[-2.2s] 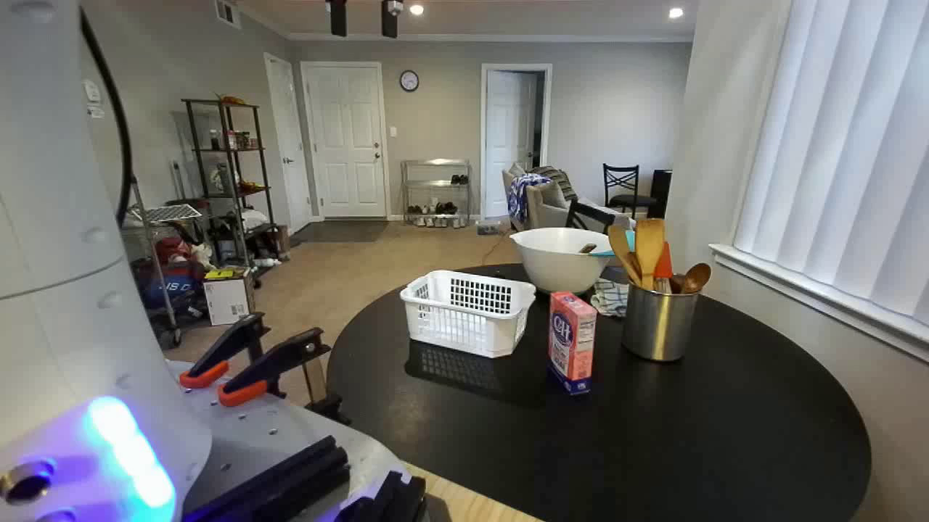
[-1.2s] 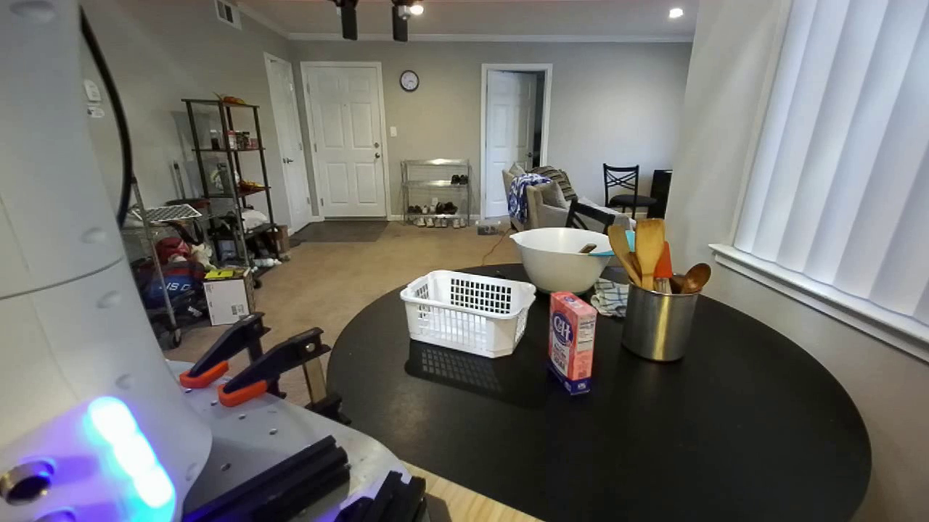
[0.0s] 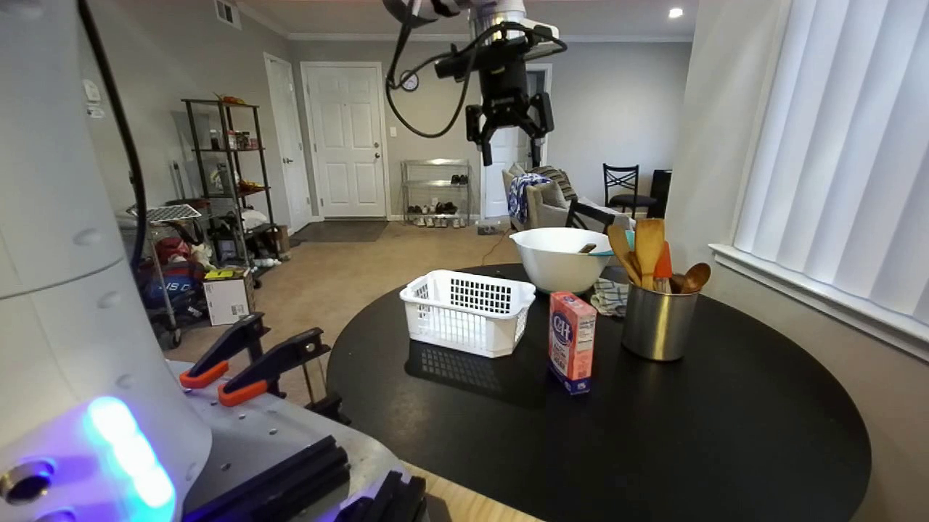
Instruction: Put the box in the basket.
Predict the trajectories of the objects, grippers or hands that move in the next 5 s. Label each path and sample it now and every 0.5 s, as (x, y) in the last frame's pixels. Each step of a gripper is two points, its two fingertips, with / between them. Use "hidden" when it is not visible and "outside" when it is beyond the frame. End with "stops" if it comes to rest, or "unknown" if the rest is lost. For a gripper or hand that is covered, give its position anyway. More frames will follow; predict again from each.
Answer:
gripper: (535, 163)/(491, 166) (537, 166)/(494, 170) (558, 188)/(513, 193) (589, 249)/(544, 256) (609, 262)/(565, 273) (611, 293)/(567, 301) (612, 292)/(569, 299) (612, 289)/(568, 296) (585, 299)/(539, 298) (587, 285)/(543, 290) (596, 307)/(551, 314)

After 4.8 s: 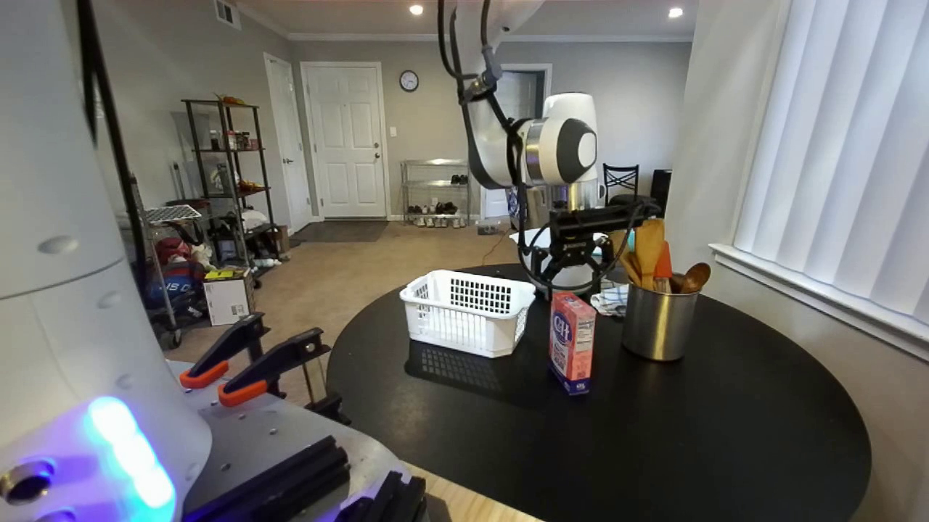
pink sugar box: (572, 342) (572, 342) (574, 342) (585, 335) (590, 307) (561, 246) (514, 218) (494, 228) (504, 248) (502, 266) (502, 290)
gripper: (595, 293)/(551, 299) (595, 323)/(549, 328) (601, 317)/(558, 323) (596, 319)/(574, 323) (600, 284)/(584, 290) (561, 226)/(549, 234) (516, 199)/(503, 206) (500, 207)/(484, 210) (513, 229)/(498, 230) (512, 246)/(498, 245) (510, 279)/(496, 277)

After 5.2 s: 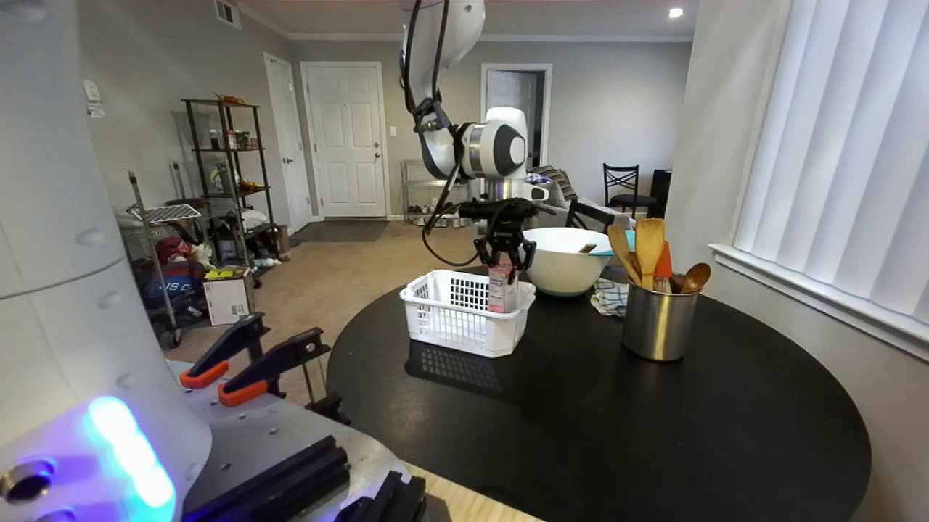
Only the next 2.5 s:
gripper: (511, 286)/(498, 284) (520, 287)/(498, 284) (536, 271)/(500, 268) (553, 249)/(515, 247) (562, 235)/(522, 234) (561, 236)/(522, 235)

